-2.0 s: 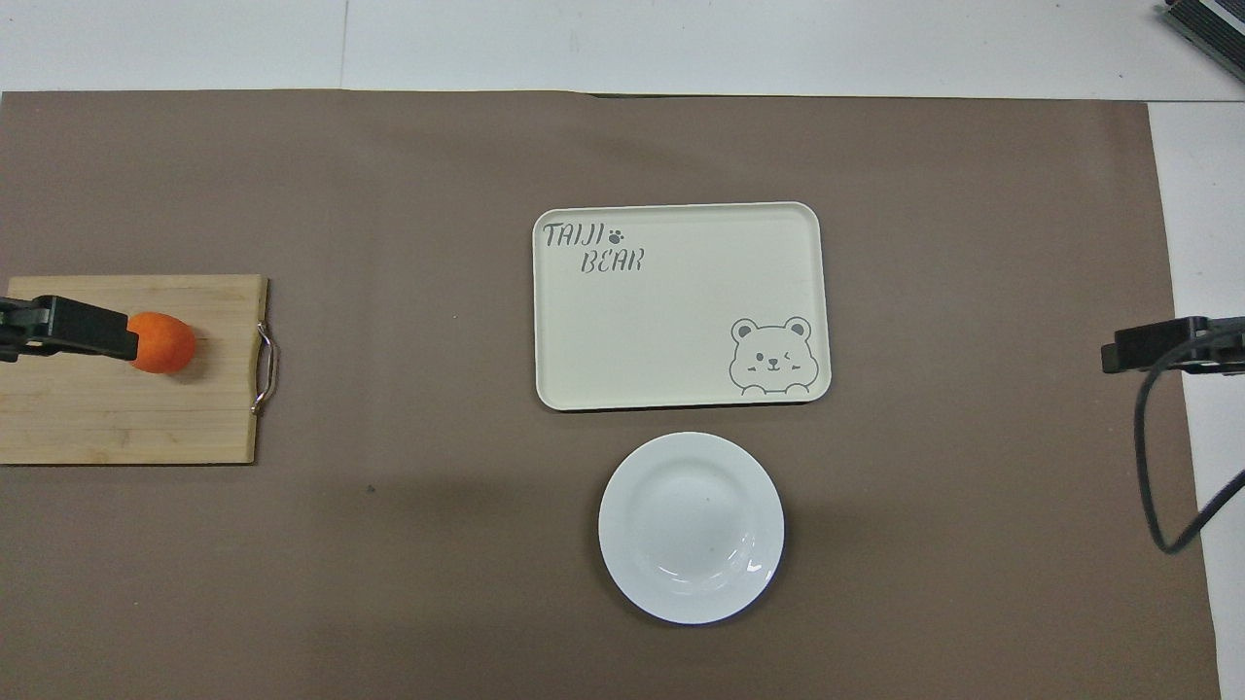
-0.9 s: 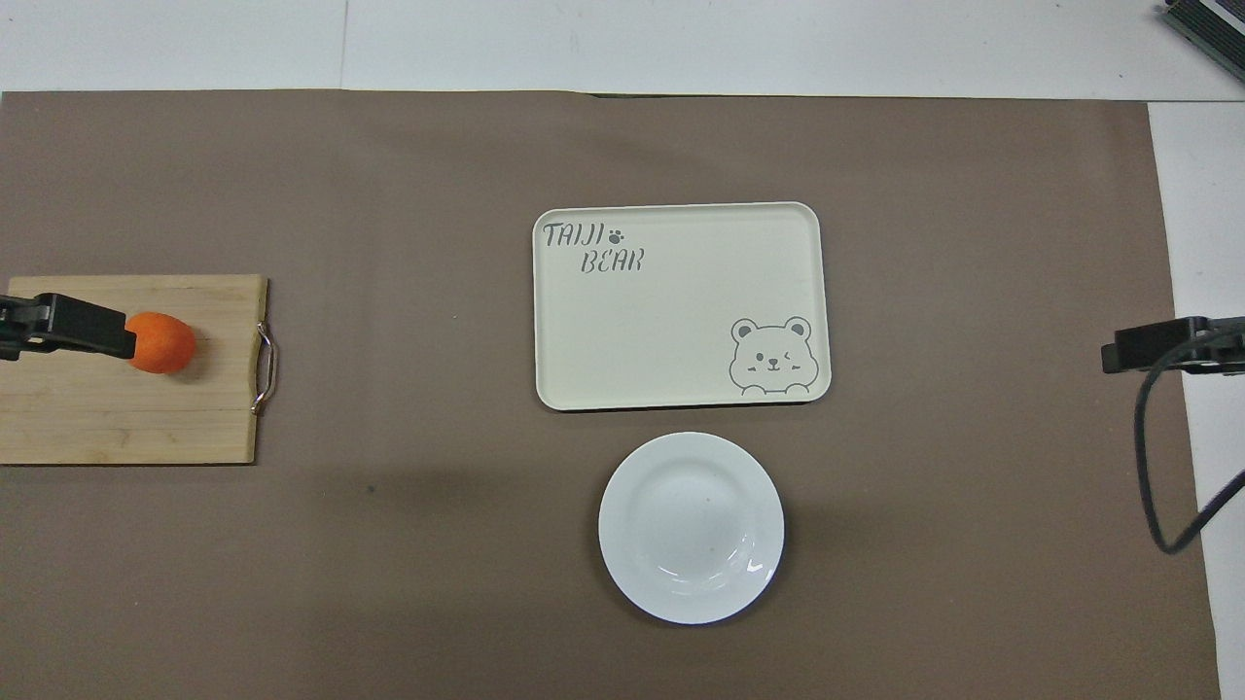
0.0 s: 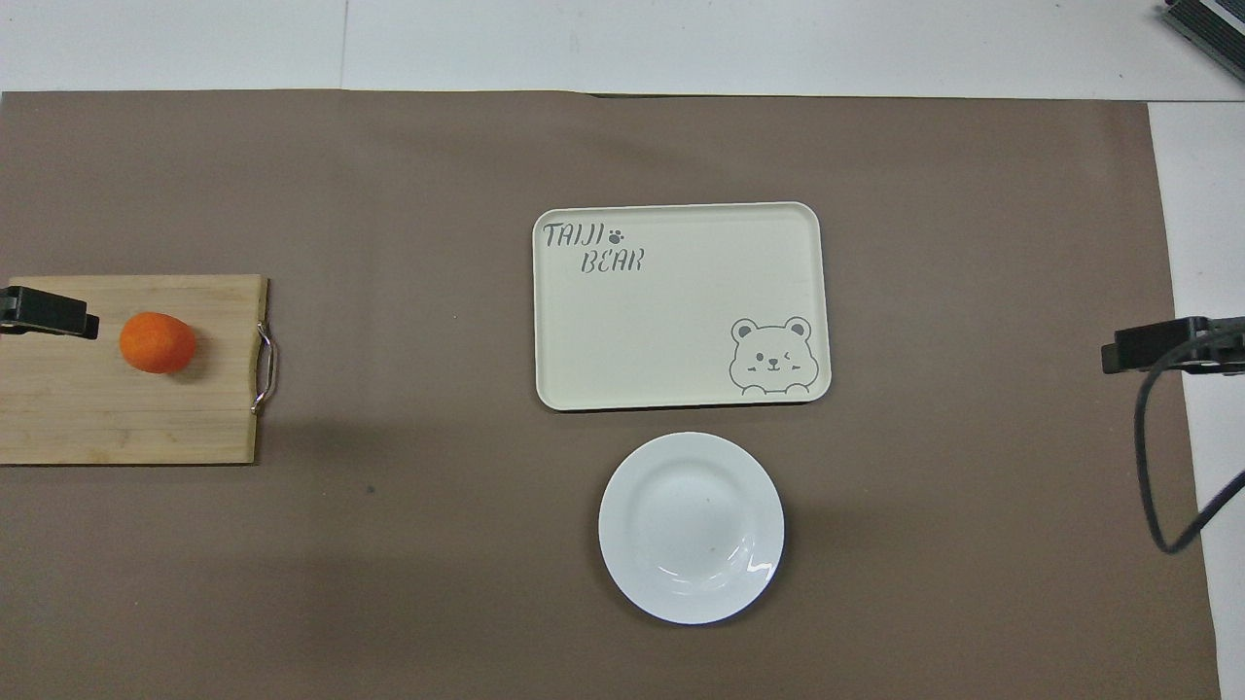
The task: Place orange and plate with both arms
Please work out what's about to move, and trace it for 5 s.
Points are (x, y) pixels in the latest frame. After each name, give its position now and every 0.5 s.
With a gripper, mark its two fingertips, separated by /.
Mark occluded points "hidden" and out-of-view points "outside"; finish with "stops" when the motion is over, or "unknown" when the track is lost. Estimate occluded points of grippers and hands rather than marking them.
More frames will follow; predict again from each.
orange: (158, 342) (158, 342) (158, 342) (158, 342) (147, 340) (96, 323) (61, 317) (245, 325) (394, 362) (507, 408) hidden
robot's left gripper: (84, 326)/outside (119, 315)/(34, 315) (170, 317)/(95, 317) (192, 330)/(123, 328) (187, 332)/(134, 331) (139, 312)/(79, 315) (112, 307)/(41, 312) (297, 309)/(226, 319) (436, 336)/(367, 354) (544, 377)/(479, 396) (647, 436)/(585, 451)

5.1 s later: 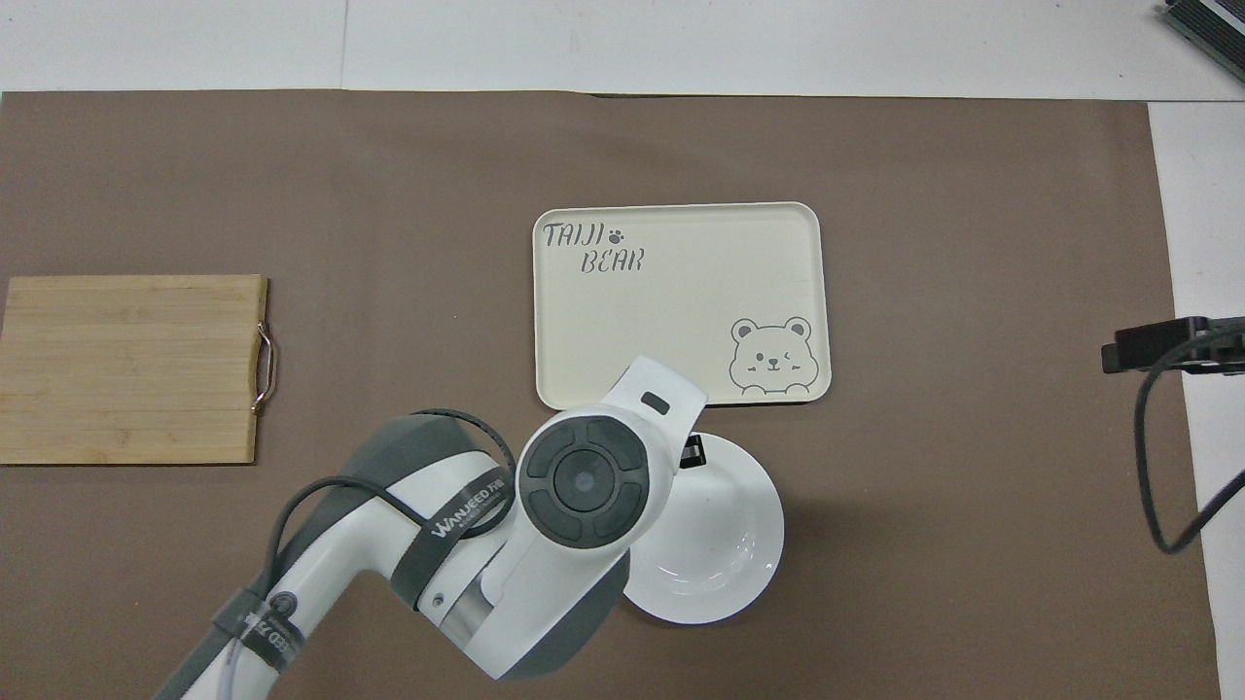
robot's left gripper: (666, 451)/(604, 464) (724, 488)/(665, 498) (712, 510)/(656, 519) (719, 532)/(666, 537) (737, 529)/(667, 539) (648, 412)/(574, 427) (483, 319)/(407, 329) (284, 286)/(202, 289) (189, 308)/(95, 308) (103, 334)/outside (110, 336)/(1, 333)
robot's right gripper: (1224, 362)/(1113, 359) (1224, 362)/(1113, 359) (1224, 362)/(1113, 359) (1231, 363)/(1120, 359) (1232, 363)/(1121, 359) (1232, 378)/(1122, 374) (1168, 368)/(1073, 366) (968, 389)/(910, 387) (881, 428)/(842, 426) (816, 481)/(787, 478) (804, 518)/(776, 513)

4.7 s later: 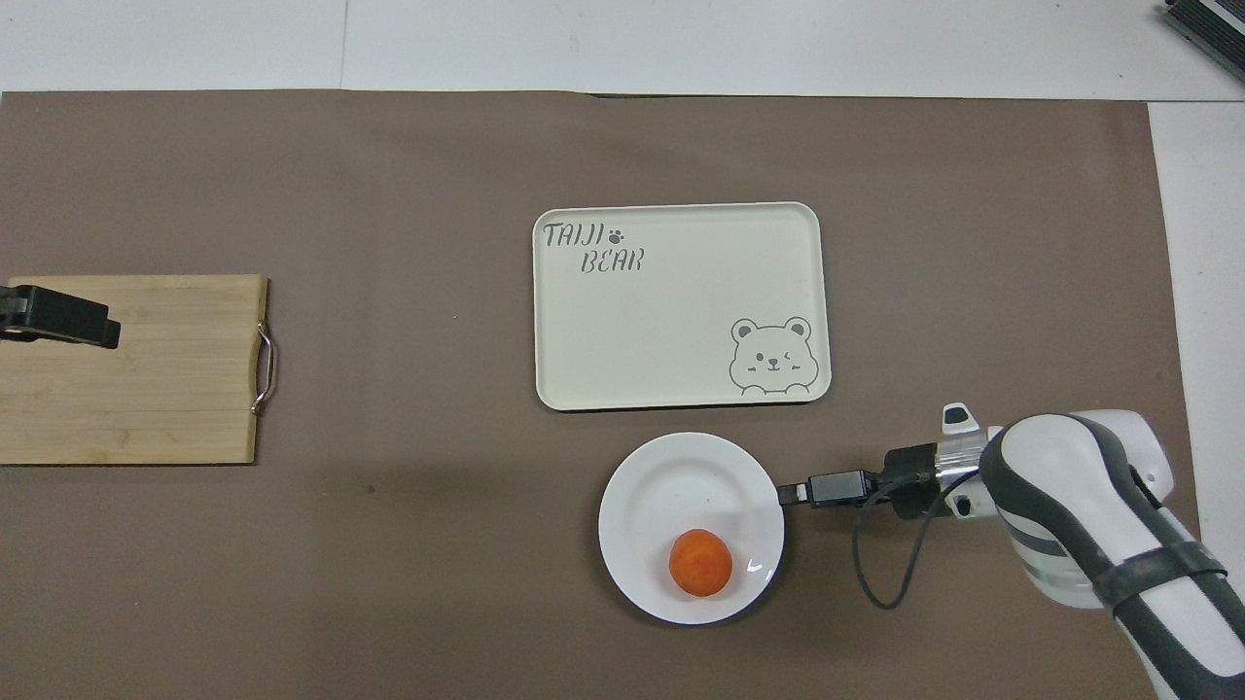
orange: (700, 562) (700, 562) (700, 562) (694, 561) (687, 556) (680, 536) (674, 481) (661, 382) (650, 327) stops
white round plate: (691, 527) (691, 527) (690, 527) (686, 527) (682, 525) (678, 506) (674, 448) (662, 350) (653, 297) (647, 290) (643, 294)
robot's right gripper: (809, 499)/(781, 496) (801, 527)/(774, 520) (780, 549)/(754, 540) (770, 554)/(751, 547) (758, 551)/(756, 550) (754, 534)/(753, 534) (754, 486)/(753, 485) (744, 383)/(743, 382) (720, 321)/(719, 320) stops

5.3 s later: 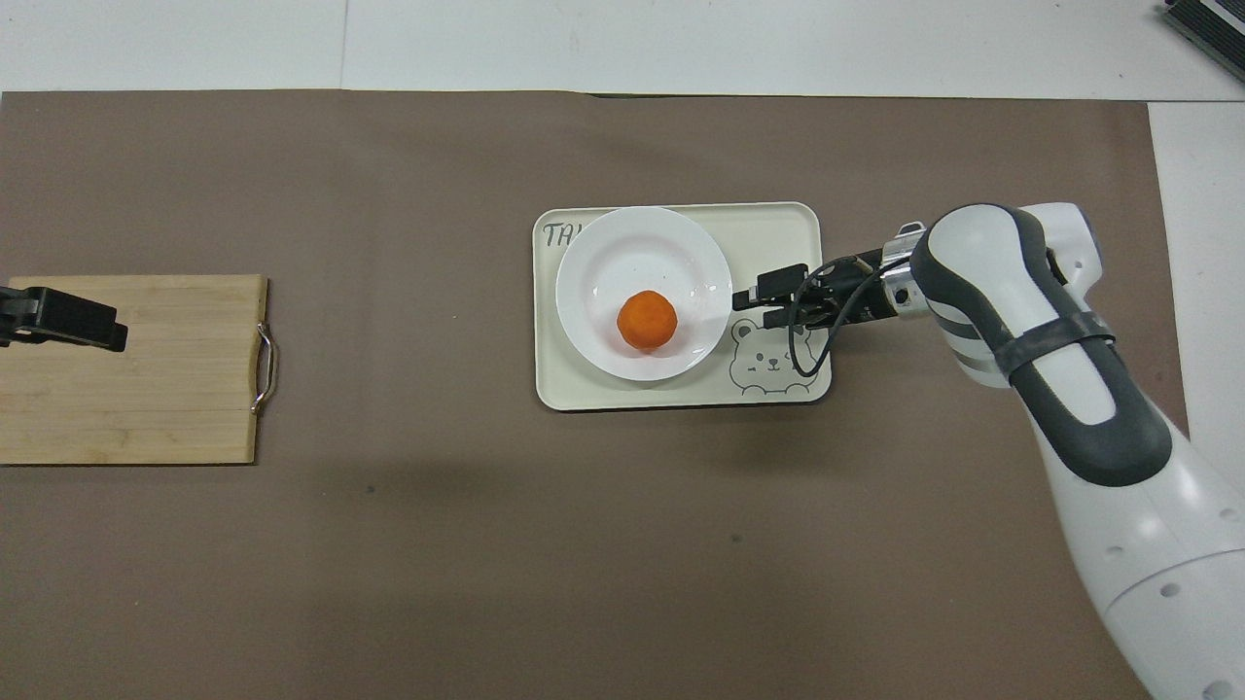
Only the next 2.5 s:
robot's right gripper: (766, 318)/(738, 302) (881, 299)/(827, 283) (1038, 326)/(957, 320) (1189, 342)/(1084, 340) (1234, 345)/(1120, 344) (1231, 372)/(1118, 371)

